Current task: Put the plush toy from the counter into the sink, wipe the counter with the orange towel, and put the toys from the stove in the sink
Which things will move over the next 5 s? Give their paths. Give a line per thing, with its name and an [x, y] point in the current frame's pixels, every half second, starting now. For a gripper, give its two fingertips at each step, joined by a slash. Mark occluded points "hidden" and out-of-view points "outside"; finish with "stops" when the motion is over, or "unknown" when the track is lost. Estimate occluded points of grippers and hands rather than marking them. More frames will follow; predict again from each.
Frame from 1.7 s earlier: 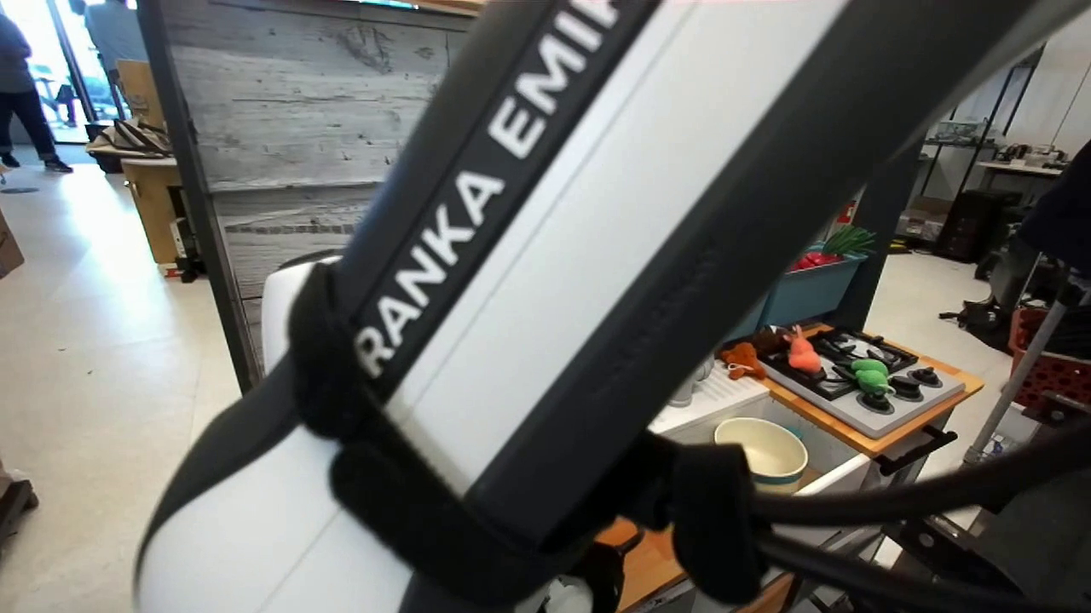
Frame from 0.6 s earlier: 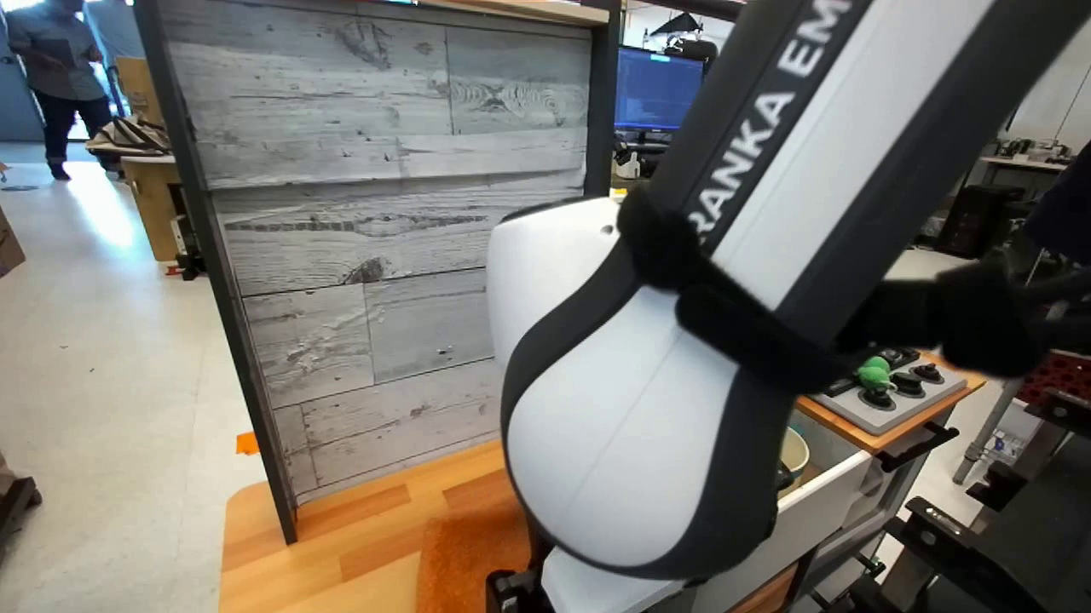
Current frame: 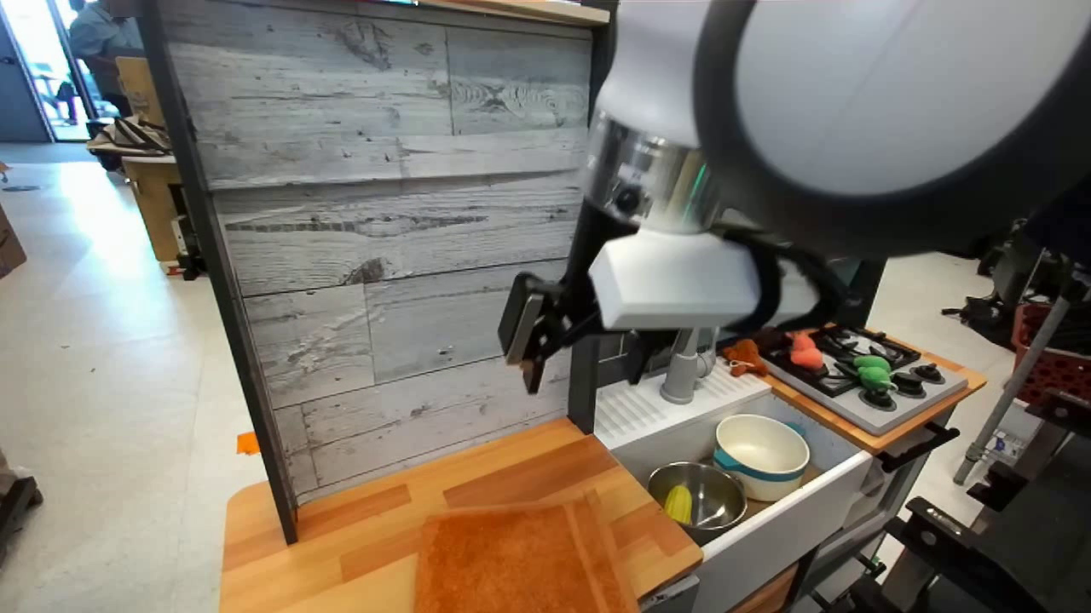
gripper: [631, 373]/[539, 381] [671, 346]/[576, 349] [772, 296]/[693, 309] [913, 280]/[835, 290] [882, 285]/[817, 301] [859, 291]/[811, 297] [853, 294]/[806, 300] [849, 324]/[800, 330] [845, 331]/[797, 337] [832, 343]/[779, 346] [811, 358]/[780, 360]

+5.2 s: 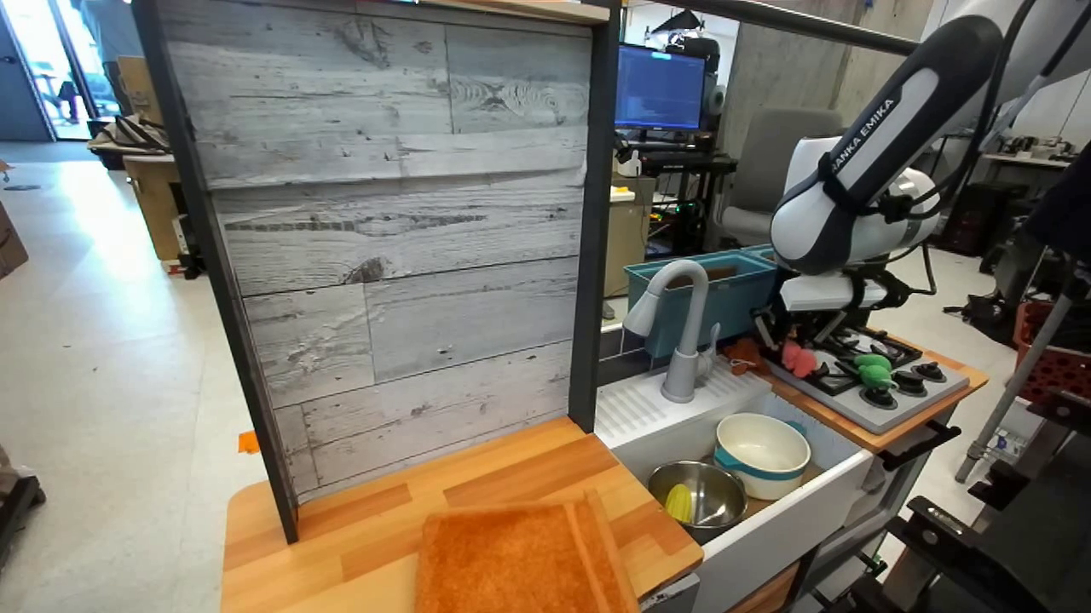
pink plush toy: [798, 356] [786, 378] [774, 401] [753, 433] [742, 450] stops
orange-brown plush toy: [743, 356] [743, 356] [743, 356] [743, 356] [743, 356] [743, 356] [745, 356] [758, 354] [769, 378] [774, 433] [776, 453]
gripper: [798, 358]/[780, 360] [799, 356]/[791, 357] [764, 389]/[756, 389] [786, 399]/[751, 395] [798, 352]/[748, 348] [770, 372]/[742, 370] [750, 367]/[727, 366] [750, 376]/[745, 376] [770, 391]/[765, 391] [800, 409]/[778, 410] [805, 408]/[775, 409]

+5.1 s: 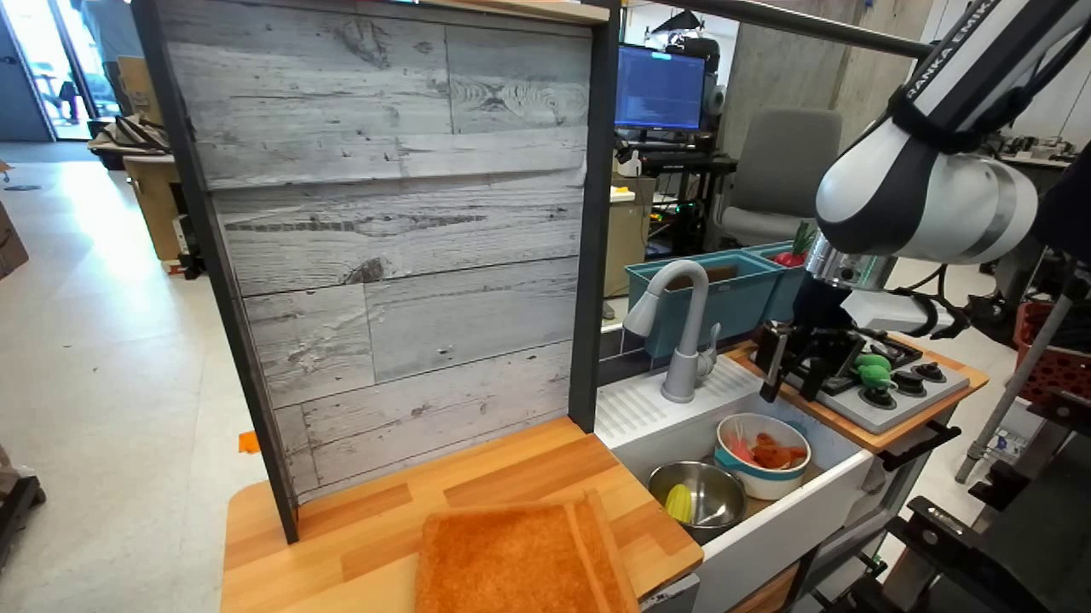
dark brown plush toy: [769, 337] [769, 337] [769, 337] [769, 337] [769, 337] [769, 337] [767, 330] [751, 316] [749, 383] [745, 434] [715, 455]
teal planter box: [701, 303] [701, 303] [701, 303] [701, 303] [701, 303] [701, 303] [693, 302] [669, 301] [663, 312] stops
gripper: [806, 397]/[769, 397] [840, 286]/[788, 280] [860, 292]/[806, 287] [846, 330]/[794, 329] [803, 331]/[757, 333] [780, 345]/[755, 347] [757, 344]/[750, 345] [726, 323]/[721, 323] [726, 415]/[721, 415] [731, 471]/[726, 473] [714, 480]/[704, 484]

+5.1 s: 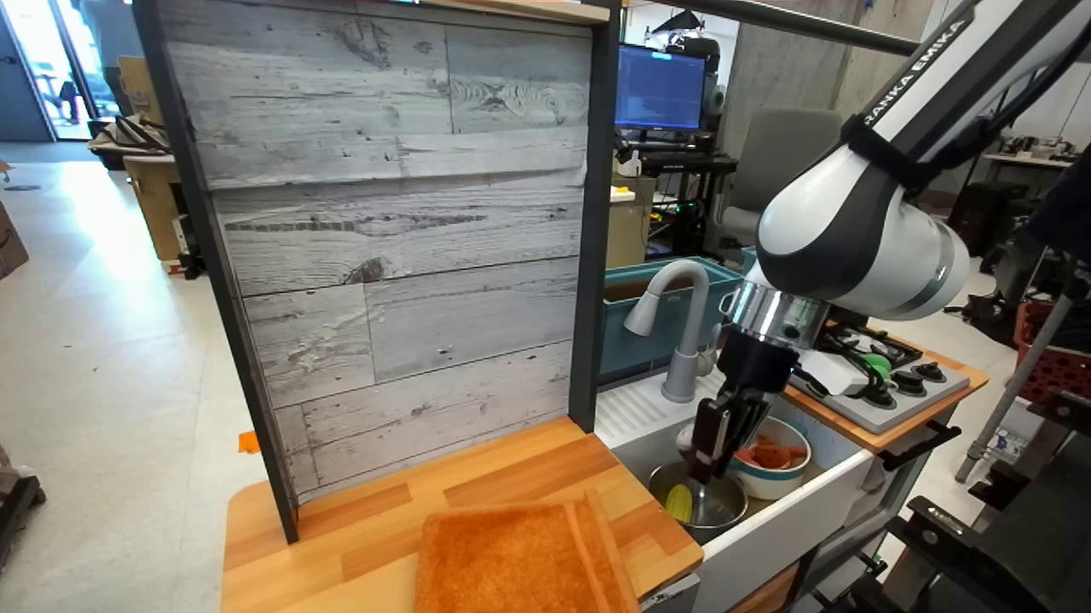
dark brown plush toy: [711, 458] [673, 479] stops
green plush toy: [873, 370] [873, 370] [873, 370] [873, 370] [873, 370] [874, 370] [868, 370] [855, 359] stops
gripper: [715, 476]/[702, 481] [731, 464]/[705, 474] [797, 353]/[754, 353] [903, 326]/[853, 319] [905, 340]/[854, 336] [909, 370]/[865, 367] [876, 363]/[864, 362] [864, 358]/[858, 357] [793, 310]/[793, 310] [788, 311]/[775, 308] [856, 332]/[819, 327]

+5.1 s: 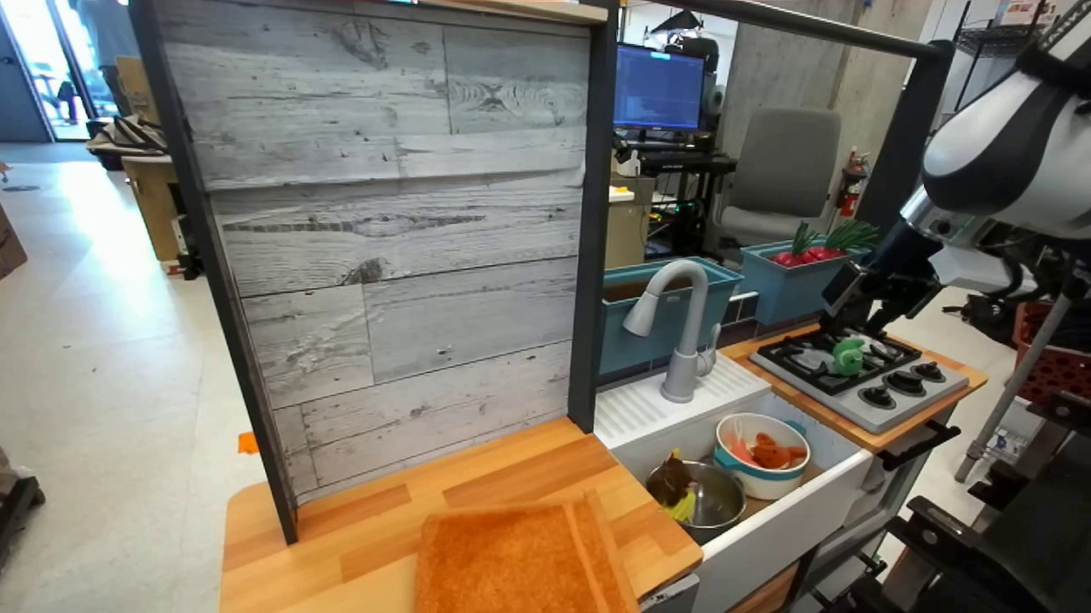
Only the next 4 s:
green plush toy: [849, 356] [849, 356] [845, 355] [815, 351] [773, 346] [735, 401] [697, 449] [692, 456] [692, 456]
gripper: [868, 333]/[826, 328] [891, 355]/[836, 351] [859, 369]/[814, 363] [832, 360]/[817, 358] [770, 353]/[763, 351] [728, 412]/[720, 411] [731, 421]/[715, 417] [755, 412]/[723, 407] [788, 318]/[753, 317]

